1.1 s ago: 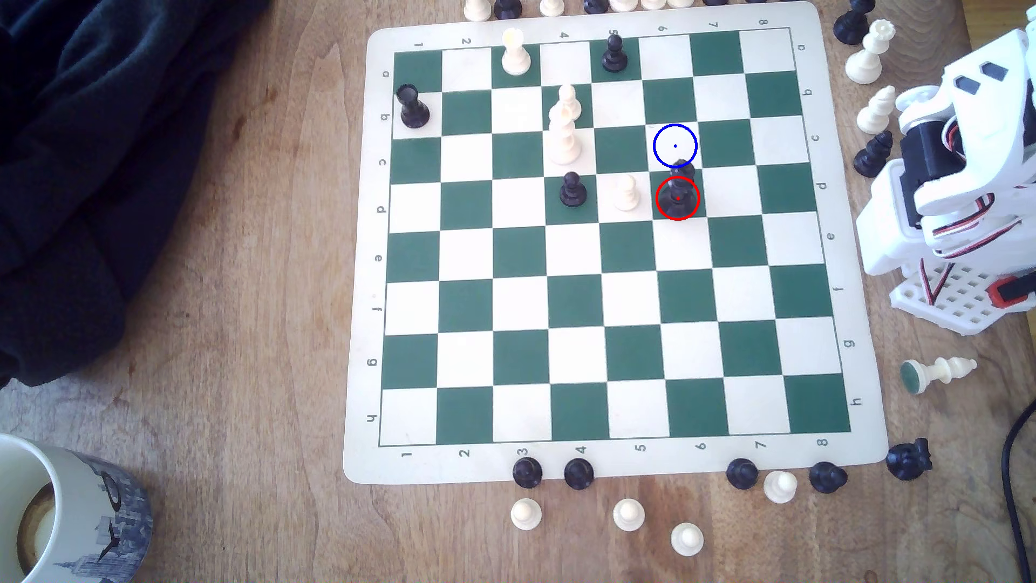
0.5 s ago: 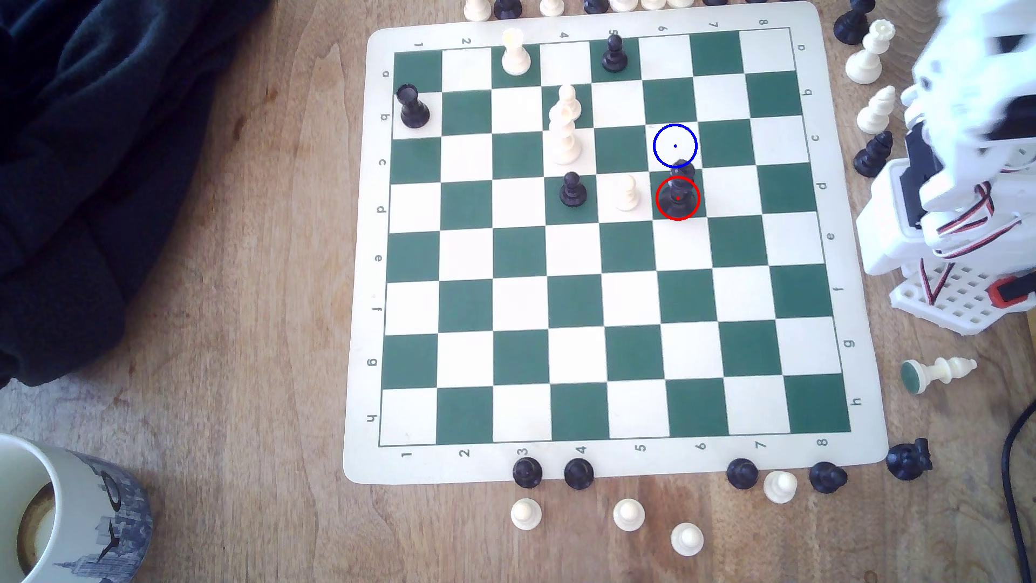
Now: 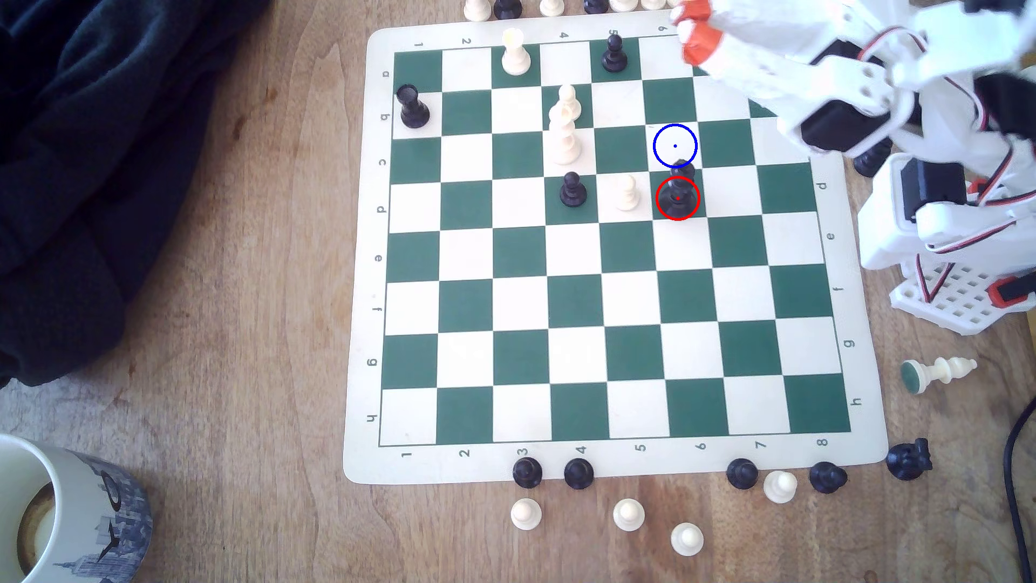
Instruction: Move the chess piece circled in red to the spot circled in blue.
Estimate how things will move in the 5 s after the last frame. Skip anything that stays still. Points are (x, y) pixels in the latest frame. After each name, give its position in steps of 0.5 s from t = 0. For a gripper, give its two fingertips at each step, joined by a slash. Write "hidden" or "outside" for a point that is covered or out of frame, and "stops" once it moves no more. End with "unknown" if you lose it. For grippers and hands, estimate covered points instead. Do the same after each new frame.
black chess king: (678, 191) (678, 191) (678, 191) (678, 191) (678, 191) (678, 191) (679, 192) (680, 193) (679, 191) (676, 168) (673, 140)
gripper: (649, 52)/(648, 52) (691, 116)/(693, 118) (716, 152)/(732, 160) (724, 170)/(752, 181) (713, 173)/(746, 184) (694, 185)/(728, 195) (676, 182)/(707, 193) (677, 185)/(701, 193) (673, 179)/(689, 185) (680, 179)/(691, 183) (671, 129)/(682, 134)

